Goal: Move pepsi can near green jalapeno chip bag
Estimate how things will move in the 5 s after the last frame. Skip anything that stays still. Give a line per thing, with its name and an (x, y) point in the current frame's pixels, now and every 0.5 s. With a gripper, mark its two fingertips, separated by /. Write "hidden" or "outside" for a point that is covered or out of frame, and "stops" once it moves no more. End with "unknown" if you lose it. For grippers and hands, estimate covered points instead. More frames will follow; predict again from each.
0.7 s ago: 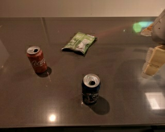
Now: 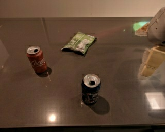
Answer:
blue pepsi can: (91, 89) (91, 89) (91, 89) (91, 89) (91, 89) (91, 89) (89, 86) (89, 72) (89, 58) (90, 48) (93, 45)
robot gripper: (135, 34)/(141, 78) (118, 43)/(128, 89) (101, 52)/(115, 100) (94, 58)/(109, 102) (88, 63)/(102, 103) (84, 72)/(94, 101) (82, 75)/(88, 94) (84, 59)/(87, 77) (85, 45)/(87, 61) (87, 36)/(87, 50) (90, 34)/(90, 46)

